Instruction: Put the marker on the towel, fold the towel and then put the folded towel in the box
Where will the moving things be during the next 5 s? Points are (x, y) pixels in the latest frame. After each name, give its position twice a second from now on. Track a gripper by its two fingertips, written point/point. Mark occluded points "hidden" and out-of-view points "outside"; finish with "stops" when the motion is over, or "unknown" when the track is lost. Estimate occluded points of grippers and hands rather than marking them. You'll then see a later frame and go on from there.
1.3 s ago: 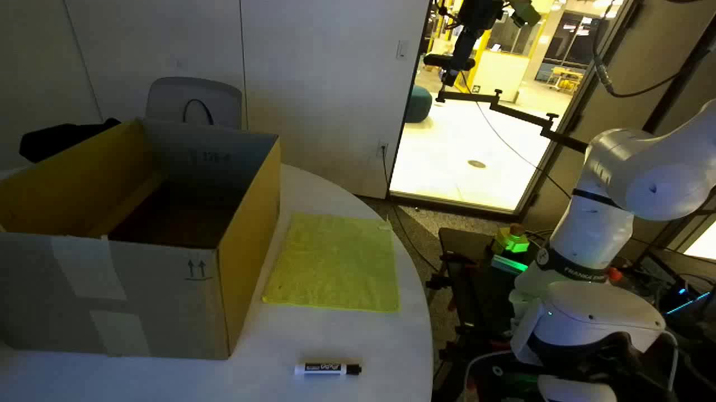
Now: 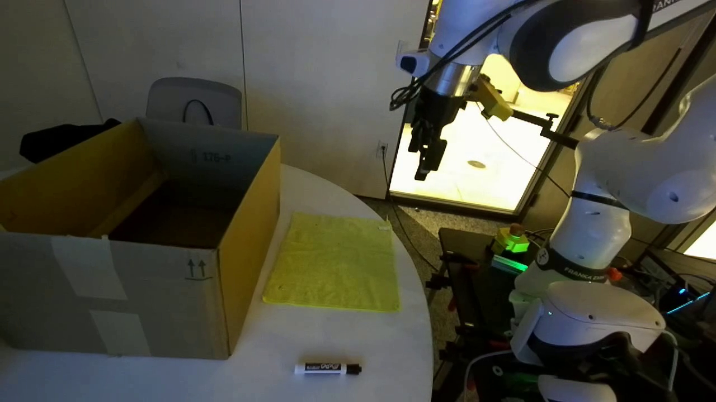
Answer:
white marker with black cap: (328, 369) (328, 369) (328, 369) (328, 369) (328, 369) (327, 366) (323, 352) (320, 342) (320, 342) (320, 341) (318, 331)
gripper: (412, 150)/(418, 176) (389, 211)/(400, 244) (364, 255)/(371, 291) (350, 301)/(353, 345) (349, 350)/outside (338, 372)/outside (317, 359)/outside (303, 336)/(308, 382) (305, 312)/(314, 351) (309, 318)/(320, 355) (308, 322)/(314, 343)

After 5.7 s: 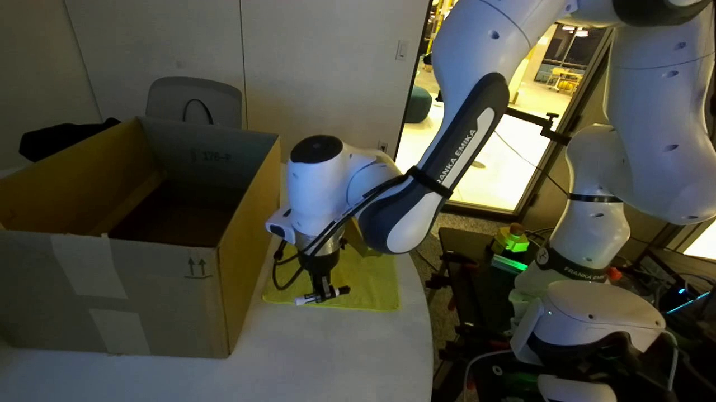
white marker with black cap: (323, 296) (339, 251) (349, 249) (350, 254) (351, 259) hidden hidden hidden hidden hidden hidden
yellow towel: (336, 264) (336, 264) (336, 264) (336, 264) (336, 264) (336, 264) (336, 264) (336, 264) (335, 264) (334, 260) (333, 249)
gripper: (318, 292)/(320, 299) (334, 246)/(335, 252) (346, 245)/(345, 251) (348, 250)/(346, 261) (344, 234)/(338, 261) (341, 253)/(338, 281) (351, 275)/(353, 304) (355, 285)/(359, 315) (353, 286)/(356, 315) (349, 286)/(350, 296) (349, 251)/(349, 252)

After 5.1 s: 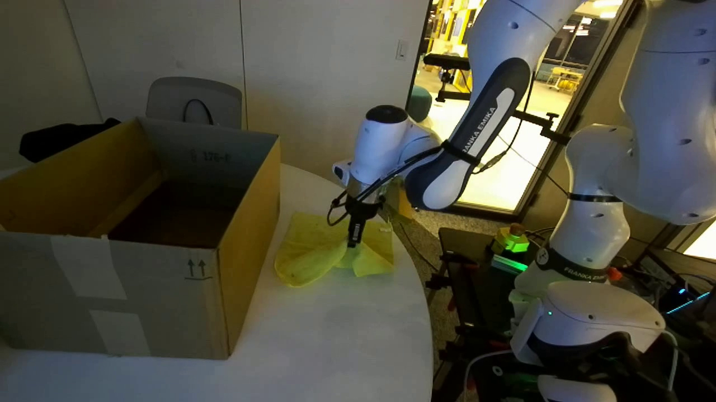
yellow towel: (333, 248) (344, 239) (345, 239) (345, 239) (345, 239) (344, 239) (342, 238) (341, 236) (345, 231) (347, 220) (339, 221)
gripper: (350, 244)/(350, 245) (366, 218)/(365, 219) (376, 213)/(370, 226) (391, 214)/(381, 234) (398, 229)/(388, 248) (398, 237)/(389, 254) (391, 240)/(385, 252) (384, 249)/(383, 251) (386, 233)/(386, 233) (383, 204)/(383, 204) (356, 204)/(356, 204)

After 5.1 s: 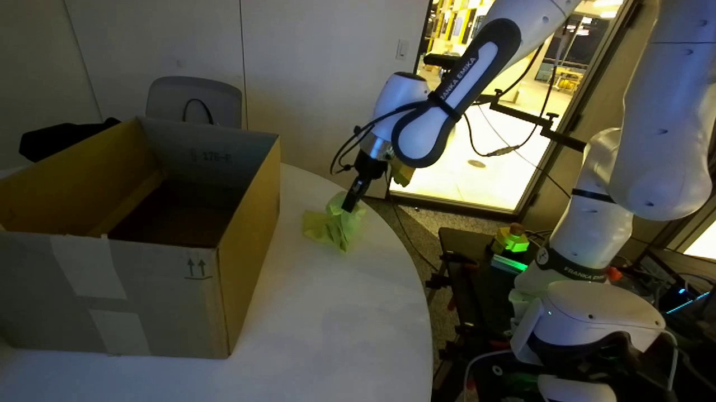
yellow towel: (336, 222) (329, 226) (327, 226) (321, 226) (319, 227) (319, 227) (318, 227) (318, 228) (320, 225) (324, 219) (322, 173)
gripper: (350, 210)/(350, 210) (329, 214)/(328, 214) (317, 213)/(317, 213) (317, 201)/(307, 208) (326, 193)/(313, 212) (336, 207)/(330, 228) (337, 219)/(331, 240) (331, 222)/(324, 243) (334, 225)/(328, 240) (339, 224)/(338, 228) (354, 189)/(354, 189)

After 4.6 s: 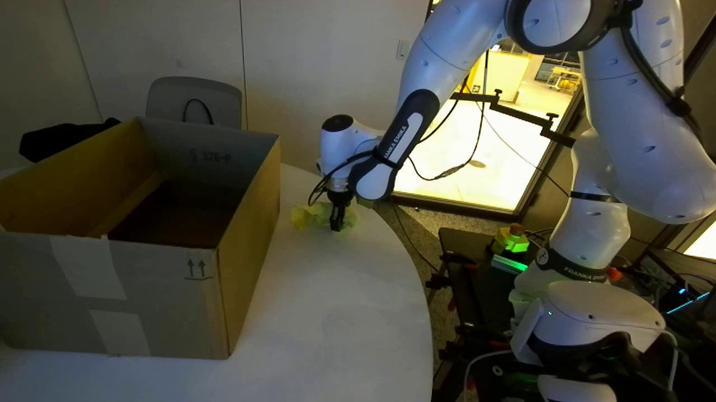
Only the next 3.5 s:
yellow towel: (324, 218) (322, 162) (319, 107) (265, 93) (206, 128) (194, 166) (200, 221) (201, 229)
gripper: (342, 221)/(341, 224) (354, 177)/(354, 177) (340, 119)/(340, 119) (290, 109)/(290, 109) (236, 145)/(236, 145) (221, 150)/(209, 166) (240, 98)/(221, 125) (313, 92)/(302, 113)

